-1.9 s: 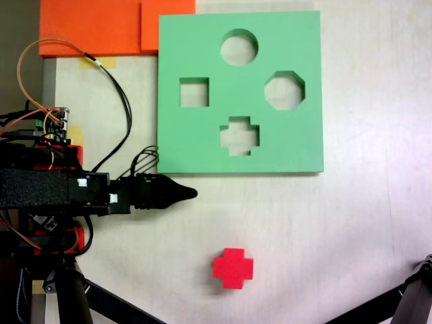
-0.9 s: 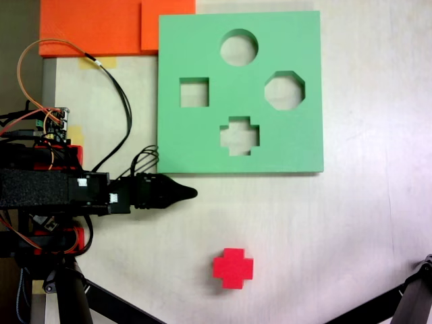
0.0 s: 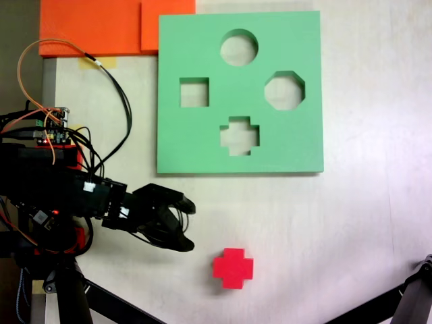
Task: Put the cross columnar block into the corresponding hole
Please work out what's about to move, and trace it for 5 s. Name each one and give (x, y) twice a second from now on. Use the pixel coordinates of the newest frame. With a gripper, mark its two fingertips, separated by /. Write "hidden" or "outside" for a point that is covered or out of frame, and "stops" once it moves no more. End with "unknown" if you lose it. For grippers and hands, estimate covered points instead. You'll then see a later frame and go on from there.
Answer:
red cross-shaped block: (233, 269) (233, 269) (233, 269) (233, 269) (233, 269) (235, 267) (236, 264) (236, 262) (235, 228) (232, 147) (233, 129)
gripper: (202, 236)/(181, 213) (212, 257)/(169, 211) (243, 296)/(194, 231) (241, 298)/(198, 236) (242, 293)/(202, 236) (234, 277)/(205, 237) (233, 275)/(204, 236) (235, 275)/(205, 236) (241, 253)/(208, 218) (242, 154)/(198, 137) (240, 142)/(196, 127)

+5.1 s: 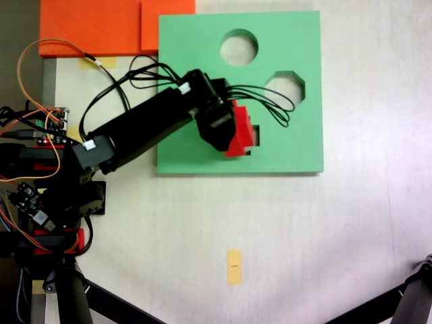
gripper: (241, 143)/(198, 127) (242, 147)/(199, 129) (249, 143)/(206, 126) (249, 143)/(207, 125) (248, 142)/(207, 125) (245, 155)/(204, 135) (262, 168)/(201, 136) (233, 145)/(160, 124) (182, 212)/(141, 194) (195, 214)/(158, 201) (195, 203)/(166, 198)

